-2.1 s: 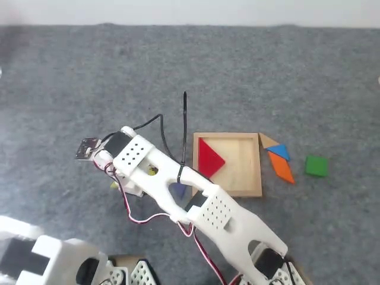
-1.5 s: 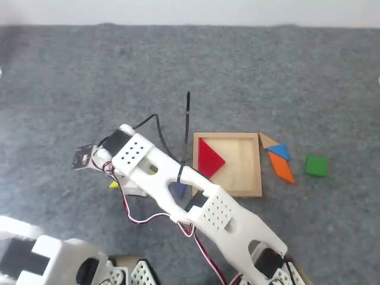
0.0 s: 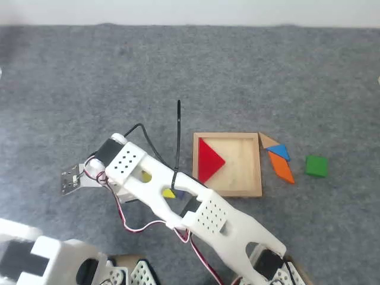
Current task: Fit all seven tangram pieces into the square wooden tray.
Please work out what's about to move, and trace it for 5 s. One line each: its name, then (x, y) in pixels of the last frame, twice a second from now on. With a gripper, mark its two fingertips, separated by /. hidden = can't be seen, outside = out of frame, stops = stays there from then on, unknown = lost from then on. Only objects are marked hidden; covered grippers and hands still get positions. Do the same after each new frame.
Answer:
large yellow triangle: (150, 185) (150, 185) (150, 185) (150, 185) (150, 185) (150, 185) (150, 185) (150, 185) (150, 185) (142, 192) (137, 191)
right gripper: (151, 188)/(132, 184) (148, 182)/(133, 170) (155, 189)/(140, 173) (157, 202)/(141, 184) (154, 200)/(139, 181) (154, 199)/(141, 179) (154, 199)/(140, 179) (154, 198)/(140, 178) (156, 198)/(141, 179) (153, 198)/(138, 179) (151, 199)/(134, 179)

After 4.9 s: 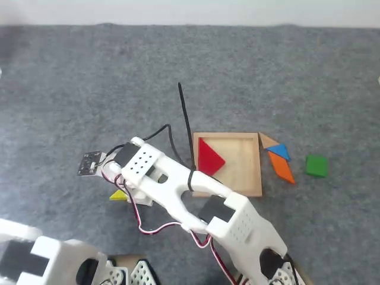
large yellow triangle: (137, 191) (136, 191) (142, 192) (147, 192) (151, 192) (152, 192) (153, 192) stops
right gripper: (151, 199)/(136, 178) (147, 198)/(128, 185) (145, 201)/(127, 191) (145, 203)/(127, 195) (148, 201)/(131, 193) (149, 201)/(131, 193) (155, 202)/(138, 191) (162, 202)/(144, 189) (167, 203)/(149, 188) (167, 205)/(148, 192) (163, 211)/(144, 201)

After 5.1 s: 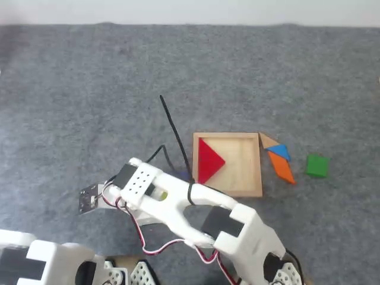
large yellow triangle: (156, 191) (156, 191) (156, 191) (156, 191) (156, 191) (156, 191) (161, 188) (158, 177) (154, 163) (151, 151) (151, 151)
purple triangle: (179, 180) hidden hidden (180, 180) (180, 180) (180, 180) (182, 178) (181, 165) (178, 151) (176, 140) (176, 140)
left gripper: outside outside outside (132, 209)/(118, 185) (161, 217)/(150, 188) (167, 210)/(156, 180) (170, 201)/(160, 172) (165, 184)/(155, 159) (159, 164)/(147, 144) (154, 152)/(141, 133) (155, 167)/(143, 136)
right gripper: (162, 212)/(142, 203) (154, 195)/(135, 186) (156, 171)/(139, 159) (268, 173)/(276, 160) (309, 207)/(338, 194) (303, 208)/(331, 194) stops

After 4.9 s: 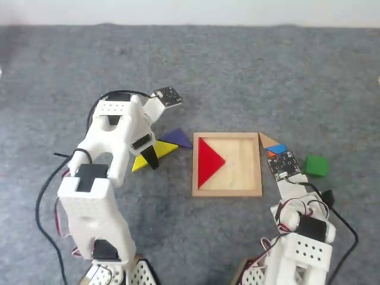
large yellow triangle: (151, 151) (151, 151) (151, 152) (149, 152) (144, 149) (143, 150) (144, 156) (154, 173) (158, 184) stops
left gripper: (156, 168)/(143, 137) (154, 163)/(142, 136) (156, 164)/(143, 136) (156, 164)/(143, 137) (149, 160)/(137, 134) (148, 158)/(137, 134) (146, 154)/(138, 140) (154, 168)/(147, 156) (157, 186)/(146, 169) (164, 192)/(143, 171) (167, 191)/(142, 173)

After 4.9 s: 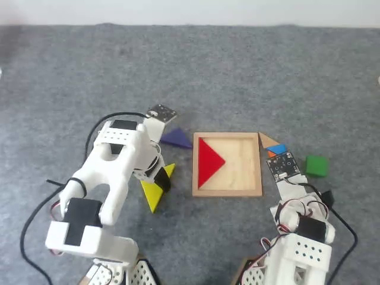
large yellow triangle: (156, 183) (156, 184) (157, 185) (158, 185) (162, 182) (163, 181) (163, 180) (162, 180) (164, 179) (169, 179) (169, 182)
left gripper: (167, 191)/(142, 172) (166, 194)/(141, 174) (169, 193)/(143, 174) (170, 193)/(144, 175) (170, 182)/(150, 169) (174, 183)/(150, 168) (175, 186)/(148, 169) (173, 187)/(148, 170) (174, 184)/(150, 168) (176, 181)/(157, 167) (177, 186)/(156, 171)

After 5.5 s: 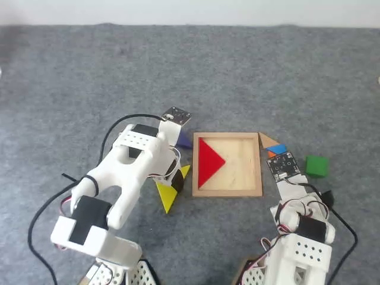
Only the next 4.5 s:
left gripper: (179, 191)/(155, 174) (179, 190)/(155, 174) (173, 182)/(160, 170) outside outside outside outside outside outside outside
right gripper: (303, 208)/(330, 195) (303, 208)/(330, 195) (303, 208)/(330, 195) (270, 196)/(283, 191) (238, 184)/(235, 188) (205, 172)/(188, 184) (191, 173)/(174, 187) (185, 171)/(170, 187) (183, 169)/(170, 186) (180, 170)/(167, 186)

